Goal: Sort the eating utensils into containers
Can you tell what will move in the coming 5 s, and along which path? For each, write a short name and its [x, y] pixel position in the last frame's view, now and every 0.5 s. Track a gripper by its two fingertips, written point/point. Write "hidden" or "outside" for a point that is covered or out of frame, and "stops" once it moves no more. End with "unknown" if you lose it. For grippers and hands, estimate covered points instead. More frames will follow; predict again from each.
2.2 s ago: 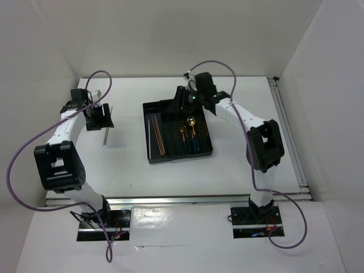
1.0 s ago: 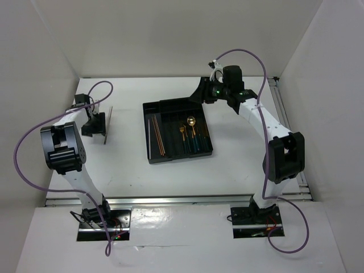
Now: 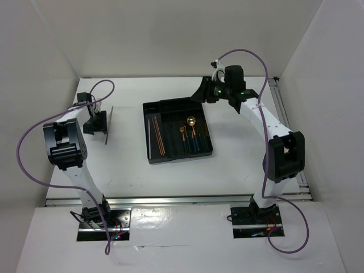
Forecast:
white chopstick: [106, 125] [105, 125] [103, 125] [101, 124] [103, 123] [119, 114] [153, 118] [155, 121] [153, 123] [160, 130] [161, 130]
robot's left gripper: [94, 134]/[106, 133] [90, 134]/[102, 133] [93, 134]/[102, 133] [97, 132]/[101, 131] [99, 132]/[100, 132] [108, 111]/[109, 111] [154, 129]/[154, 128] [156, 126]/[157, 126] [150, 130]/[152, 128] [132, 108]/[136, 106] [103, 136]/[113, 136]
robot's right gripper: [191, 98]/[197, 98] [192, 98]/[197, 98] [192, 98]/[197, 98] [191, 98]/[197, 98] [192, 101]/[197, 101] [195, 104]/[201, 104] [207, 103]/[212, 103] [209, 102]/[215, 103] [209, 102]/[215, 103] [208, 103]/[213, 104] [206, 104]/[216, 103]

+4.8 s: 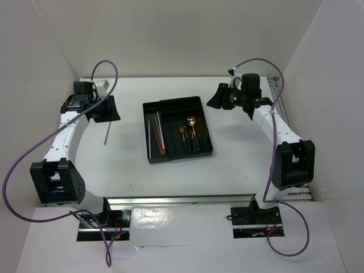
gray metal chopstick: [109, 126] [109, 126] [109, 126] [109, 126] [109, 125] [112, 125] [120, 111] [150, 112] [161, 120] [153, 127] [152, 128]
robot's left gripper: [111, 119]/[121, 118] [102, 135]/[112, 137] [102, 132]/[111, 134] [104, 133]/[110, 134] [105, 132]/[109, 132] [109, 130]/[109, 130] [118, 121]/[118, 121] [149, 121]/[149, 121] [160, 127]/[160, 127] [153, 133]/[153, 133] [153, 133]/[153, 133]
robot's right gripper: [207, 104]/[214, 104] [208, 105]/[220, 104] [217, 104]/[229, 103] [218, 104]/[231, 104] [218, 104]/[231, 104] [218, 105]/[231, 105] [215, 106]/[227, 105] [214, 106]/[222, 106] [212, 110]/[223, 109] stops

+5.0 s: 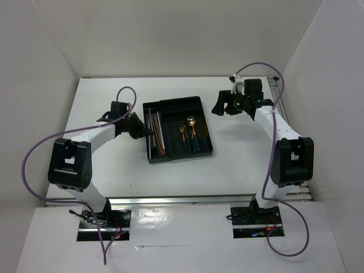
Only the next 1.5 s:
gray metal chopstick: [152, 127] [157, 135] stops
robot's left gripper: [153, 133]/[153, 133] [147, 133]/[158, 123] [141, 122]/[154, 114] [119, 119]/[136, 117]
robot's right gripper: [212, 111]/[224, 110] [212, 111]/[224, 110] [212, 111]/[225, 109] [219, 118]/[234, 115]

